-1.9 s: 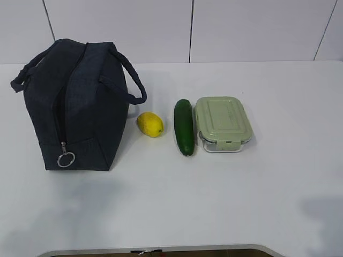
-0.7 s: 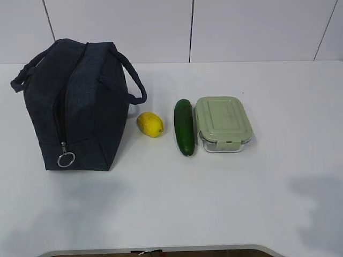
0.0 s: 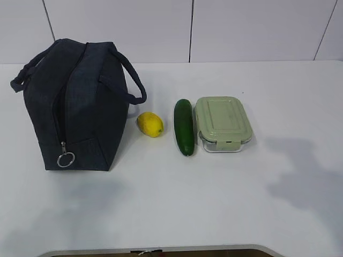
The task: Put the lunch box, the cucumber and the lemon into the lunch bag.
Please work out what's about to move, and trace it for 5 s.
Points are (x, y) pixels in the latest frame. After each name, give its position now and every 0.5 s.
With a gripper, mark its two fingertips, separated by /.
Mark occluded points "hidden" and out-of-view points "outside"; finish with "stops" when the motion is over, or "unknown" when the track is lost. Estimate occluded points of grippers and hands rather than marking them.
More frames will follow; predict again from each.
robot's right gripper: outside outside (274, 142)/(292, 146) (278, 93)/(291, 105) (280, 74)/(292, 86) (272, 88)/(284, 100) (265, 87)/(277, 100) (254, 100)/(266, 112) (243, 109)/(255, 120) (236, 113)/(247, 124) (228, 116)/(238, 127)

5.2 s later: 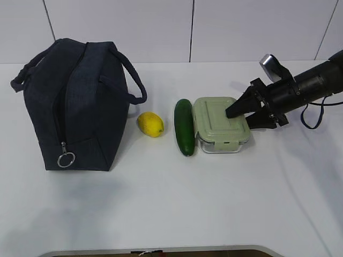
green-lidded glass lunch box: (221, 125) (220, 124) (219, 124) (219, 124) (219, 124) (219, 124) (221, 123) (222, 118) (224, 104) (212, 87) (194, 70)
robot's right gripper: (227, 116)/(238, 127) (227, 116)/(237, 126) (227, 115)/(236, 124) (227, 115)/(236, 124) (227, 115)/(235, 123) (227, 115)/(235, 123) (228, 113)/(237, 122) (230, 108)/(239, 117) (232, 96)/(241, 106) (234, 69)/(242, 80) (212, 54)/(220, 67)

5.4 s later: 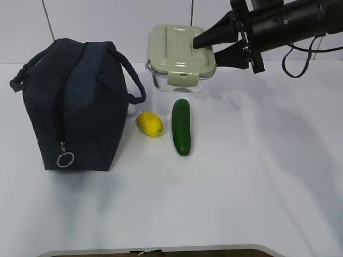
navy lunch bag: (76, 105) (76, 105) (76, 105) (76, 104) (75, 103) (73, 102) (50, 91) (57, 98) (65, 103) (66, 99) (63, 100)
green-lidded glass lunch box: (181, 58) (162, 50) (143, 41) (126, 36) (112, 34) (99, 35) (109, 71) (100, 82) (91, 86) (89, 86) (86, 96)
robot's left gripper: outside outside outside (28, 89)/(41, 82) (43, 89)/(44, 89) (46, 69)/(46, 69) (40, 46)/(41, 46) (46, 55)/(46, 55) (54, 69)/(54, 69) stops
robot's right gripper: (195, 48)/(203, 63) (190, 33)/(197, 51) (159, 27)/(166, 46) (149, 22)/(156, 41) (146, 17)/(153, 37) (122, 18)/(131, 38) (128, 60)/(137, 76) (107, 74)/(116, 90) (107, 78)/(116, 92) (100, 77)/(109, 89) (94, 91)/(104, 103)

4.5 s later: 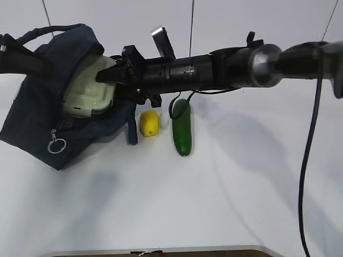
green-lidded glass lunch box: (89, 86) (86, 96) (89, 97) (92, 99) (94, 101) (94, 102) (94, 103) (91, 107) (88, 110) stops
robot's left gripper: (55, 71)/(56, 71) (56, 71)/(56, 71) (64, 77)/(64, 77) (69, 84)/(69, 84) stops
robot's right gripper: (99, 78)/(109, 90) (95, 91)/(104, 103) (98, 93)/(108, 104) (99, 91)/(109, 102) (101, 99)/(112, 108) (102, 98)/(114, 109) (102, 98)/(114, 109) (99, 97)/(112, 108) (99, 104)/(111, 115) (97, 96)/(108, 106) (122, 87)/(137, 91)

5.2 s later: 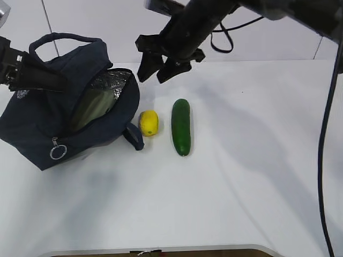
green cucumber: (181, 127) (181, 127) (181, 127) (181, 127) (181, 127) (181, 127) (184, 127) (185, 127) (164, 105) (139, 92) (116, 101)
robot's right gripper: (141, 79)/(158, 80) (170, 79)/(190, 77) (173, 99)/(195, 97) (171, 113)/(195, 110) (169, 111)/(192, 109) (169, 118)/(192, 115) (172, 127)/(194, 123) (177, 127)/(191, 125) (162, 107)/(177, 106) (123, 83)/(139, 88) (106, 98)/(121, 105)

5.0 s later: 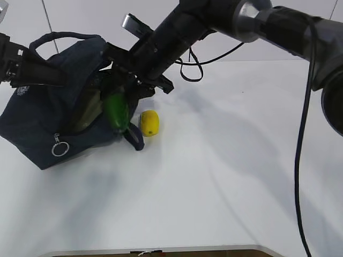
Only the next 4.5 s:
navy lunch bag: (66, 103) (67, 102) (67, 101) (67, 101) (67, 102) (64, 101) (59, 102) stops
green-lidded glass lunch box: (87, 110) (87, 109) (87, 109) (87, 109) (87, 109) (83, 108) (76, 108) stops
green cucumber: (114, 102) (103, 87) (99, 84) hidden hidden hidden hidden hidden hidden hidden
robot's left gripper: (71, 81)/(71, 80) (72, 77)/(72, 77) (72, 75)/(72, 75) (72, 75)/(72, 75) (72, 77)/(72, 77) (60, 76)/(60, 76) (45, 84)/(45, 84) (44, 86)/(45, 85) stops
robot's right gripper: (104, 96)/(119, 103) (92, 72)/(107, 81) (83, 67)/(104, 79) (69, 70)/(91, 85) (75, 82)/(97, 93) (104, 84)/(128, 88) (134, 89)/(158, 90) (143, 103)/(166, 101) (138, 114)/(161, 110) (138, 118)/(160, 114)

